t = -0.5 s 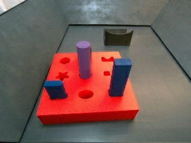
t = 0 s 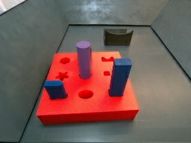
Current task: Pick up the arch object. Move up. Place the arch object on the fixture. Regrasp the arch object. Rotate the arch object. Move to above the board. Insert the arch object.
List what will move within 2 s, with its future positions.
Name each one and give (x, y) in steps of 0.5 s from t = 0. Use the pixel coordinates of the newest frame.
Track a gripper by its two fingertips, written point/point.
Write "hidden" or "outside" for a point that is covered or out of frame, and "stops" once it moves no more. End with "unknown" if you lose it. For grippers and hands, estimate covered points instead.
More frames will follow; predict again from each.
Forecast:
gray-blue arch block: hidden (108, 2) (116, 16) (113, 28) (111, 41)
gripper: outside outside (125, 18)/(110, 18) (121, 39)/(109, 40) (119, 47)/(107, 47)

